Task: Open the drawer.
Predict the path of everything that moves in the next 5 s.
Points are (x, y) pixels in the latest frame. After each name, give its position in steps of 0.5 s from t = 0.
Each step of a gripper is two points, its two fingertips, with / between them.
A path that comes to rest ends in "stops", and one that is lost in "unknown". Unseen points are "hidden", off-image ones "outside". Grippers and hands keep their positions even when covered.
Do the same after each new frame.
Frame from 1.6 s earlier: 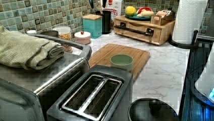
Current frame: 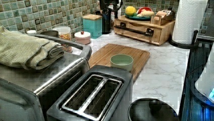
black robot gripper: (105, 21)/(116, 18) (115, 19)/(125, 16) (121, 21)/(131, 17) (121, 26)/(130, 20) (119, 28)/(129, 22) (120, 27)/(129, 21) (123, 28)/(132, 22) (123, 32)/(132, 26) (124, 39)/(133, 32) (127, 44)/(136, 37) (126, 42)/(135, 36)

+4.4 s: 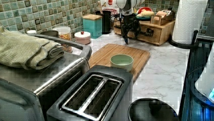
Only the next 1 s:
wooden drawer with black handle: (137, 31) (137, 31) (133, 33)
black robot gripper: (127, 44)/(136, 37) (126, 43)/(135, 36) (118, 45)/(128, 39)

